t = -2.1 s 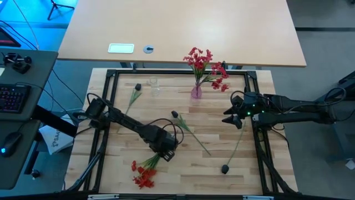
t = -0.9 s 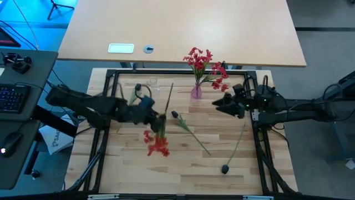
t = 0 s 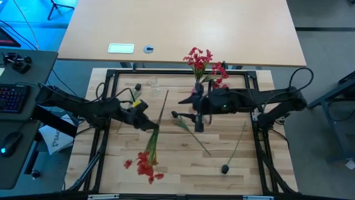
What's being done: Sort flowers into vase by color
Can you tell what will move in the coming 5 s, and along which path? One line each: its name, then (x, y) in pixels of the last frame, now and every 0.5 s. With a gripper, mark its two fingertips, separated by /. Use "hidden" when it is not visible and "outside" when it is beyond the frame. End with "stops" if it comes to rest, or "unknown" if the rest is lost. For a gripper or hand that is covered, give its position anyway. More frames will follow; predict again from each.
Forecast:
red flower bunch: (150, 150) (153, 136) (156, 138) (157, 138) (158, 137) (157, 137) (152, 137) (151, 134) (170, 116) (197, 98) (201, 84)
robot's left gripper: (159, 127)/(159, 127) (162, 113)/(162, 113) (165, 113)/(165, 113) (166, 113)/(166, 113) (166, 112)/(166, 112) (165, 112)/(165, 112) (165, 114)/(163, 112) (158, 97)/(155, 96) (156, 95)/(155, 96) (157, 98)/(157, 99) (155, 89)/(155, 90)
robot's right gripper: (178, 114)/(179, 104) (172, 108)/(169, 101) (167, 108)/(164, 101) (166, 108)/(163, 102) (165, 106)/(164, 104) (164, 105)/(164, 105) (164, 108)/(164, 108) (165, 109)/(165, 109) (192, 101)/(192, 101) (205, 114)/(205, 114) (195, 89)/(195, 89)

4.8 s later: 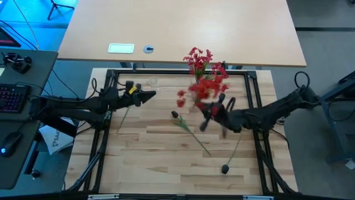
red flower bunch: (206, 96) (194, 68) (195, 63) (196, 61) (195, 62) (197, 63) (197, 64) (198, 65) (198, 67) (196, 70) (195, 72)
robot's left gripper: (156, 92)/(156, 92) (154, 86)/(155, 87) (155, 88)/(155, 89) (154, 84)/(154, 85) stops
robot's right gripper: (195, 102)/(195, 102) (193, 77)/(193, 77) (196, 75)/(196, 75) (197, 75)/(197, 75) (195, 73)/(195, 73) (195, 74)/(195, 74) (195, 74)/(195, 74) (198, 80)/(198, 80) (198, 82)/(198, 82) (195, 85)/(196, 84) (193, 85)/(198, 82)

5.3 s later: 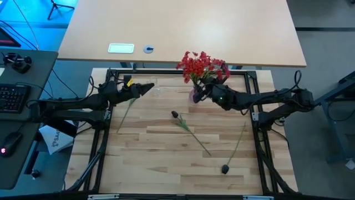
robot's left gripper: (154, 84)/(154, 84) (154, 85)/(155, 85) (154, 85)/(155, 85) (154, 85)/(155, 85) (154, 85)/(155, 85) (154, 85)/(155, 85) (154, 84)/(154, 84) (155, 85)/(154, 85) (138, 106)/(142, 109) (126, 106)/(130, 108) (127, 103)/(130, 105)
robot's right gripper: (194, 83)/(198, 79) (192, 82)/(196, 79) (195, 81)/(195, 81) (199, 83)/(199, 83) (198, 84)/(198, 84) (195, 85)/(200, 81) (202, 87)/(207, 81) (206, 105)/(206, 99) (200, 116)/(200, 109) stops

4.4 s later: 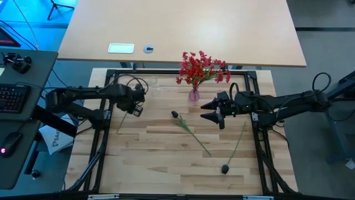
black tulip with leaves: (131, 102) (131, 102) (131, 102) (131, 102) (132, 102) (135, 100) (141, 95) (145, 75) (147, 64) (149, 61) (150, 62)
robot's left gripper: (126, 108)/(129, 110) (127, 103)/(130, 104) (128, 103)/(131, 105) (128, 103)/(131, 105) (128, 104)/(131, 106) (130, 104)/(130, 104) (135, 105)/(135, 105) (154, 84)/(154, 84) (150, 64)/(150, 64) (152, 61)/(152, 61) (152, 68)/(152, 68)
robot's right gripper: (200, 116)/(201, 108) (200, 116)/(201, 108) (200, 114)/(201, 107) (200, 113)/(201, 106) (200, 113)/(201, 106) (200, 113)/(201, 106) (200, 113)/(201, 106) (200, 110)/(202, 103) (200, 107)/(202, 101) (200, 103)/(204, 97) (200, 102)/(204, 96)

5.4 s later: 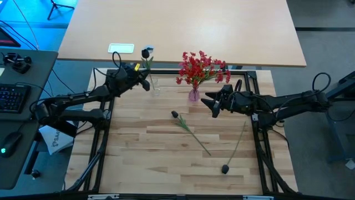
black tulip with leaves: (186, 128) (186, 128) (186, 128) (186, 128) (186, 128) (186, 128) (186, 128) (186, 128) (186, 128) (187, 131) (189, 136)
robot's left gripper: (149, 70)/(149, 70) (149, 70)/(150, 71) (147, 72)/(151, 74) (141, 77)/(146, 81) (150, 105)/(151, 110) (149, 117)/(151, 121) (146, 118)/(148, 124) (146, 125)/(147, 132) (147, 124)/(147, 131) (148, 120)/(150, 125) (152, 116)/(152, 121)
robot's right gripper: (201, 99)/(205, 94) (201, 99)/(205, 94) (201, 99)/(205, 94) (201, 100)/(205, 94) (199, 111)/(202, 107) (192, 144)/(194, 139) (191, 139)/(196, 133) (186, 136)/(192, 131) (187, 133)/(190, 129) (191, 135)/(193, 131) (194, 136)/(194, 136)

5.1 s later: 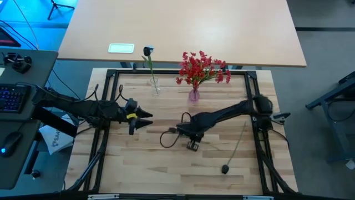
black tulip with leaves: (189, 137) (189, 116) (167, 103) (162, 101) (160, 104) (160, 104) (160, 104) (160, 104) (159, 102) (145, 84) (150, 65)
robot's left gripper: (152, 116)/(152, 122) (153, 109)/(153, 117) (160, 103)/(158, 112) (162, 100)/(162, 109) (165, 105)/(164, 114) (165, 106)/(164, 112) (165, 106)/(164, 112) (165, 106)/(164, 111) (163, 107)/(163, 107) (149, 89)/(149, 89) (151, 70)/(151, 70)
robot's right gripper: (196, 138)/(196, 138) (197, 119)/(197, 119) (168, 109)/(168, 109) (163, 108)/(163, 108) (162, 112)/(162, 112) (162, 113)/(162, 113) (162, 111)/(162, 111) (162, 111)/(162, 111) (162, 111)/(162, 111) (174, 106)/(177, 96) (184, 108)/(187, 98)

